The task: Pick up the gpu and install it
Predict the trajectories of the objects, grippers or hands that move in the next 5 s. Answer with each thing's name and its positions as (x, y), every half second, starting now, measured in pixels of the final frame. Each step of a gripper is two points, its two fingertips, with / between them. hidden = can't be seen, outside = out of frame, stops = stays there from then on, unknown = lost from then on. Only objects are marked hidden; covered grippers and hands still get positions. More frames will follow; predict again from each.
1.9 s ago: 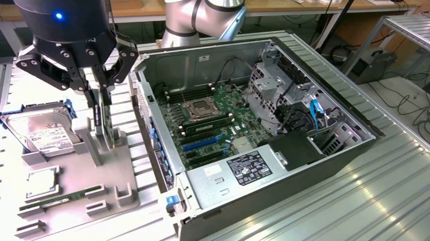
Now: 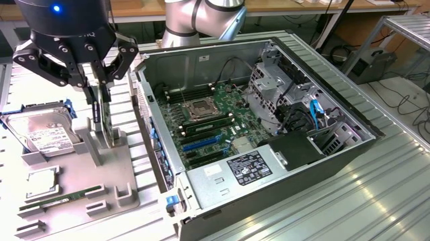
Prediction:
graphics card: (101, 110) (103, 110) (106, 109) (108, 109) (110, 108) (112, 108) (114, 107) (116, 107) (118, 106) (120, 106) (122, 105)
gripper: (107, 98)/(95, 100) (109, 98)/(97, 100) (112, 97)/(100, 99) (113, 97)/(102, 99) (115, 97)/(103, 98) (116, 96)/(105, 98) (118, 96)/(106, 98) (120, 96)/(109, 97) (122, 95)/(111, 97) (124, 95)/(113, 97) (126, 95)/(115, 96)

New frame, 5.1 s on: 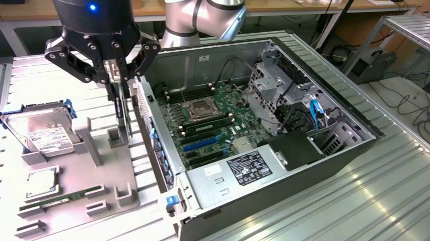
graphics card: (122, 105) (125, 105) (127, 104) (129, 103) (131, 103) (134, 102) (136, 102) (138, 101) (142, 100) (145, 100) (148, 99)
gripper: (126, 95)/(115, 96) (128, 94)/(117, 96) (131, 94)/(119, 95) (133, 93)/(122, 95) (135, 93)/(124, 95) (137, 93)/(126, 94) (139, 92)/(128, 94) (142, 92)/(131, 93) (145, 91)/(134, 93) (148, 91)/(137, 92) (151, 90)/(140, 92)

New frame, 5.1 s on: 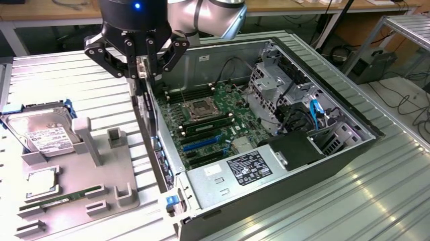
graphics card: (148, 99) (151, 99) (154, 98) (157, 98) (159, 97) (162, 97) (165, 96) (169, 96) (172, 95) (175, 95) (178, 94)
gripper: (152, 90)/(141, 91) (155, 89)/(144, 91) (157, 89)/(147, 90) (160, 88)/(150, 90) (162, 88)/(152, 89) (164, 88)/(154, 89) (168, 87)/(158, 88) (171, 86)/(161, 88) (174, 86)/(164, 87) (177, 85)/(167, 87) (179, 85)/(170, 86)

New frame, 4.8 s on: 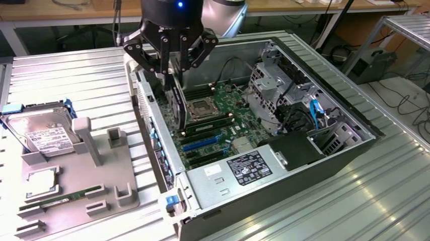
graphics card: (177, 94) (179, 94) (181, 94) (184, 94) (186, 94) (188, 94) (190, 93) (192, 93) (194, 93) (196, 93) (199, 92)
gripper: (178, 85)/(169, 86) (182, 85)/(172, 86) (184, 84)/(175, 85) (186, 84)/(176, 85) (188, 84)/(178, 85) (189, 84)/(180, 85) (191, 84)/(182, 85) (193, 84)/(184, 86) (195, 85)/(186, 86) (196, 85)/(187, 87) (198, 86)/(189, 87)

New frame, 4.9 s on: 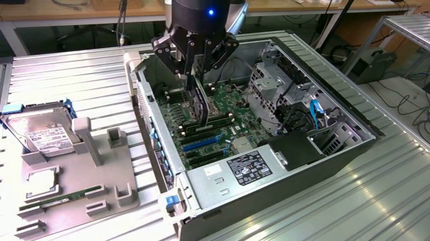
graphics card: (198, 92) (200, 92) (202, 92) (205, 92) (207, 92) (209, 91) (211, 91) (213, 91) (215, 90) (217, 90) (220, 90)
gripper: (198, 86)/(189, 87) (200, 85)/(192, 87) (202, 85)/(194, 86) (204, 85)/(196, 86) (206, 84)/(198, 86) (208, 84)/(200, 85) (211, 84)/(202, 85) (213, 83)/(205, 84) (216, 83)/(208, 84) (217, 83)/(209, 85) (219, 83)/(212, 84)

